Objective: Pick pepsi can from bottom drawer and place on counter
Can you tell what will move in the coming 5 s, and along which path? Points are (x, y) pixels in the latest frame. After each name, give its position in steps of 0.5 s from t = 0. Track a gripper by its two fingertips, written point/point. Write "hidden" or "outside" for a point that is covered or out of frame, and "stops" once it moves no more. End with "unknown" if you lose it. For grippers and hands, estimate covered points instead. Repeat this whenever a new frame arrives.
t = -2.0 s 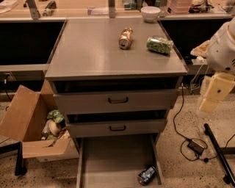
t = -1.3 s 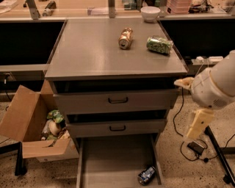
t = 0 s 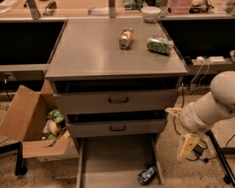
robot gripper: (166, 110)/(181, 159) (163, 119)/(179, 165) (160, 129)/(177, 171) (158, 135)/(175, 175) (156, 137)/(173, 174) (153, 139)/(170, 174) (151, 142)/(166, 175) (149, 146)/(162, 177) (148, 147)/(160, 179) (145, 149)/(158, 180) (141, 153)/(155, 181)

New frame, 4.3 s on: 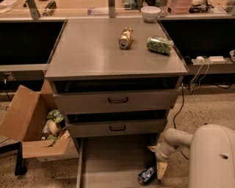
blue pepsi can: (147, 175) (147, 175) (147, 175) (145, 172) (143, 169) (143, 170) (143, 170) (142, 171) (139, 170) (136, 174) (136, 174)
robot gripper: (148, 147)/(159, 179) (142, 152)/(156, 181) (138, 156)/(153, 182) (138, 160)/(149, 179) (138, 165)/(145, 176) (138, 166)/(145, 176) (138, 166)/(145, 177) (137, 167)/(144, 178) (132, 167)/(142, 178) (129, 170)/(140, 182) (129, 171)/(140, 182)

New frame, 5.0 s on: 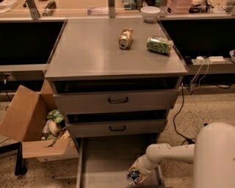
blue pepsi can: (136, 174) (136, 170) (137, 164) (137, 164) (135, 159) (133, 155) (133, 153) (132, 149) (131, 144) (129, 137) (128, 130)
robot gripper: (129, 171)/(140, 182) (129, 167)/(140, 177) (129, 162)/(142, 171) (129, 161)/(142, 171) (127, 157)/(141, 166) (125, 154)/(140, 162) (124, 153)/(139, 160) (123, 149)/(139, 156) (121, 145)/(138, 151) (119, 139)/(137, 144) (117, 133)/(137, 137)

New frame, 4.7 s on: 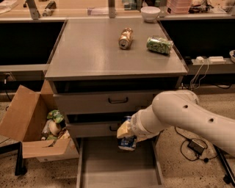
blue pepsi can: (128, 134) (128, 128) (127, 115) (123, 87) (117, 69) (111, 58) (108, 54) (108, 52) (107, 53) (106, 54) (105, 55)
robot gripper: (117, 136)/(137, 141) (117, 132)/(137, 135) (115, 120)/(135, 122) (112, 92)/(133, 94) (106, 74)/(127, 76) (101, 62)/(121, 65) (98, 57)/(116, 59) (98, 54)/(115, 56) (96, 54)/(115, 56) (95, 53)/(115, 56) (93, 53)/(115, 57)

